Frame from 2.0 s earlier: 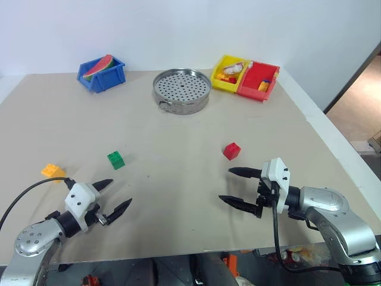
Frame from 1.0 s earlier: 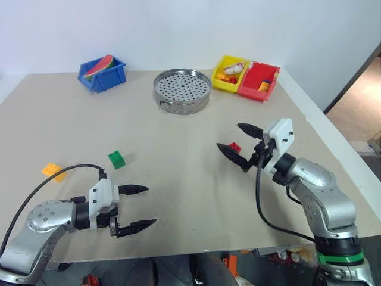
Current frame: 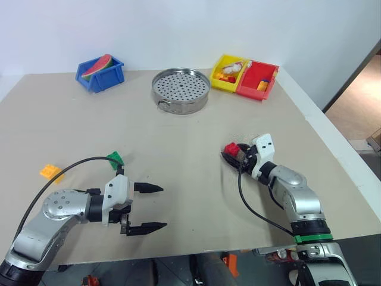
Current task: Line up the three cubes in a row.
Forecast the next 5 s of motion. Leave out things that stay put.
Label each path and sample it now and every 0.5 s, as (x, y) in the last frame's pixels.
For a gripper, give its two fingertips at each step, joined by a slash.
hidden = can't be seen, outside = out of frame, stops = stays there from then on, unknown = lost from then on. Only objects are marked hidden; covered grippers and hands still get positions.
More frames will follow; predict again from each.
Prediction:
red toy block: (232, 151) (222, 153) (189, 168) (189, 172) stops
left gripper: (164, 189)/(167, 224) (159, 188)/(166, 220) (145, 183)/(159, 208) (129, 172)/(149, 191) (99, 161)/(127, 167) (90, 154)/(120, 153) (94, 155)/(122, 153) (99, 156)/(126, 156) (103, 158)/(128, 158) (106, 159)/(127, 159) (108, 158)/(126, 159)
right gripper: (236, 144)/(221, 152) (225, 148)/(214, 157) (188, 160)/(185, 176) (186, 159)/(185, 181) (183, 152)/(184, 178) (181, 147)/(180, 175) (178, 143)/(177, 171) (181, 142)/(179, 170) (182, 141)/(180, 169) stops

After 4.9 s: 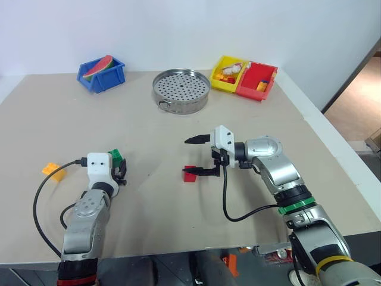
green toy block: (115, 158) (118, 158) (150, 171) (160, 174) (164, 175) (163, 177) (163, 178) (162, 179) (161, 178) stops
left gripper: (108, 159)/(125, 159) (111, 157)/(128, 159) (148, 167)/(157, 179) (159, 169)/(165, 184) (163, 169)/(168, 185) (164, 168)/(166, 188) (166, 166)/(166, 190) (168, 165)/(165, 190) (164, 164)/(163, 189) (162, 162)/(161, 187) (151, 163)/(153, 189)
right gripper: (184, 142)/(182, 170) (185, 142)/(182, 170) (188, 150)/(187, 178) (191, 152)/(190, 180) (193, 153)/(192, 181) (196, 154)/(194, 182) stops

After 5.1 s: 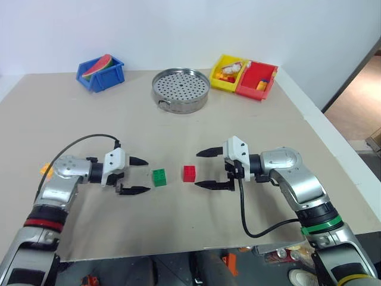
yellow toy block: (54, 173) hidden (54, 173) (50, 173) (51, 174) (71, 172) (110, 178) (115, 180) (120, 182) stops
left gripper: (149, 164)/(151, 189) (103, 137)/(124, 153) (26, 160)/(59, 162) (21, 164)/(53, 166) (36, 167)/(62, 170) (63, 167)/(83, 171) (108, 174)/(121, 184) (115, 175)/(125, 187) (123, 177)/(130, 190) (127, 178)/(132, 192) (126, 178)/(130, 192)
right gripper: (196, 155)/(194, 184) (190, 154)/(189, 182) (177, 139)/(177, 166) (180, 143)/(180, 171) (185, 148)/(185, 177) (187, 149)/(187, 177) (189, 149)/(188, 177) (192, 150)/(190, 178) (195, 150)/(193, 178) stops

